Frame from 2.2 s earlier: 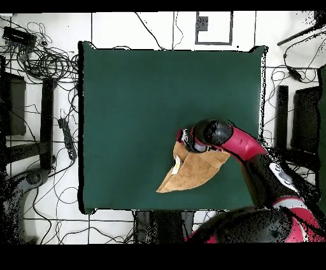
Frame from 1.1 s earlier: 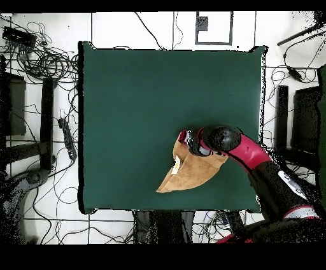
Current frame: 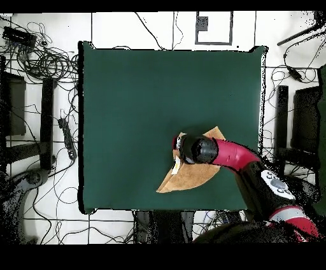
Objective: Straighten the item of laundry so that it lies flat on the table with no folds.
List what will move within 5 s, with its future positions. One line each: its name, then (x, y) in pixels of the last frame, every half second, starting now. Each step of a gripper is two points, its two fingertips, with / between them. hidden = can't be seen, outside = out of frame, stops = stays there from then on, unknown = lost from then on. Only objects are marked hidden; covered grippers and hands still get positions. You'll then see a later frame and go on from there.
tan towel: (197, 160) (197, 161) (199, 169) (200, 172) (201, 173) (207, 176) (208, 178) stops
gripper: (181, 143)/(181, 143) (180, 147)/(181, 147) (178, 168)/(180, 168) (176, 169)/(180, 169) (177, 170)/(182, 170) (192, 189)/(199, 190) (191, 193)/(200, 194) (186, 185)/(195, 186) (188, 180)/(196, 180) stops

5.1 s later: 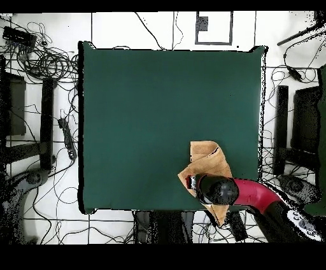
gripper: (188, 180)/(196, 180) (194, 176)/(202, 177) (201, 173)/(210, 175) (196, 168)/(204, 170) (196, 168)/(204, 170) (196, 169)/(204, 170) (196, 169)/(204, 170) (196, 169)/(204, 170) (196, 169)/(204, 170) (196, 169)/(204, 171) (203, 171)/(203, 171)

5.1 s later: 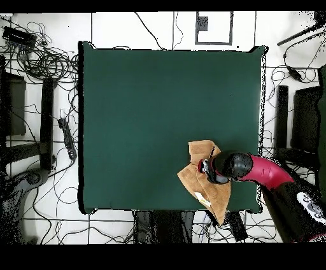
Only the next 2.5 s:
gripper: (203, 171)/(203, 171) (203, 171)/(203, 171) (203, 171)/(203, 171) (202, 171)/(203, 171) (196, 169)/(204, 171) (196, 169)/(204, 171)

